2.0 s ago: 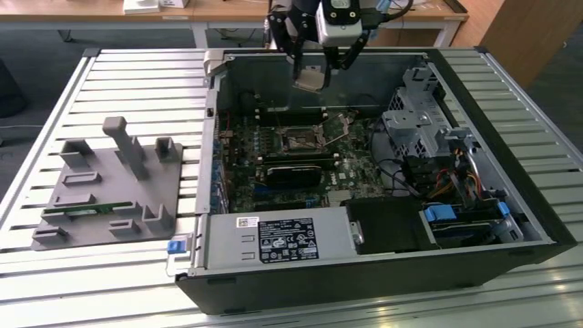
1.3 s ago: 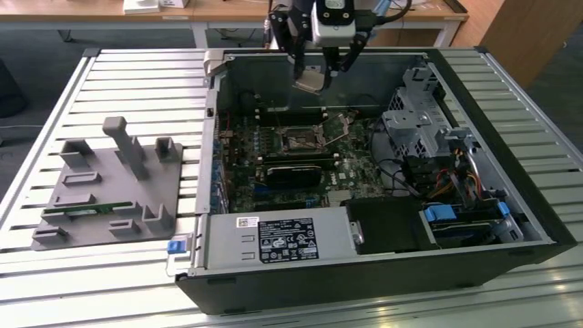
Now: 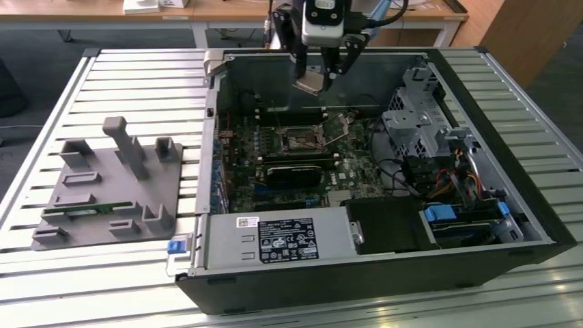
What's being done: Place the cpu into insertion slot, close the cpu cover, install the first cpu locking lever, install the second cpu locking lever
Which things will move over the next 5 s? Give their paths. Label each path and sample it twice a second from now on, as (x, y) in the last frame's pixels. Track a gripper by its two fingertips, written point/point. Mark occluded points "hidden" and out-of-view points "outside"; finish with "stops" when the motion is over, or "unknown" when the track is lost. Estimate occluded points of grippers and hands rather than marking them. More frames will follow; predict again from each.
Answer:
gripper: (325, 94)/(302, 83) (325, 94)/(303, 83) (325, 95)/(303, 83) (324, 96)/(304, 84) (324, 98)/(305, 85) (324, 99)/(306, 85) (323, 101)/(307, 86) (323, 102)/(308, 87) stops

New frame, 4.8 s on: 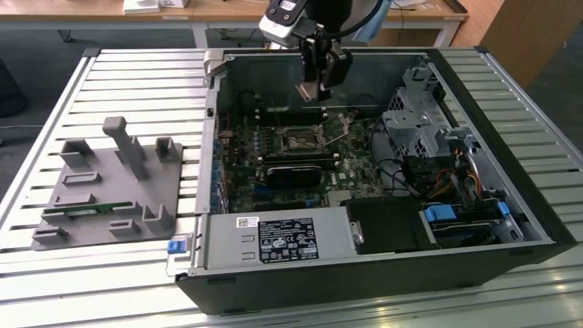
silver CPU chip: (310, 90) (310, 91) (310, 93) (310, 94) (310, 95) (310, 97) (309, 99) (309, 101) (309, 104) stops
gripper: (321, 105)/(311, 89) (321, 106)/(311, 90) (321, 107)/(311, 91) (320, 109)/(311, 92) (320, 110)/(311, 94) (320, 112)/(311, 95) (319, 114)/(311, 98) (319, 117)/(311, 100) (318, 119)/(311, 102) stops

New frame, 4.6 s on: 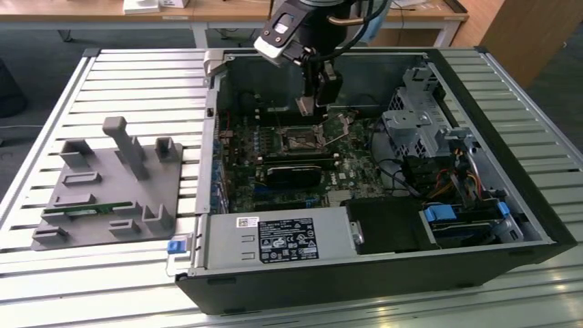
silver CPU chip: (309, 106) (308, 107) (308, 108) (308, 110) (308, 111) (308, 112) (308, 113) stops
gripper: (318, 120)/(311, 104) (318, 122)/(310, 105) (318, 123)/(310, 106) (317, 125)/(310, 109) (317, 127)/(310, 110) (317, 128)/(310, 111) (317, 129)/(310, 112) stops

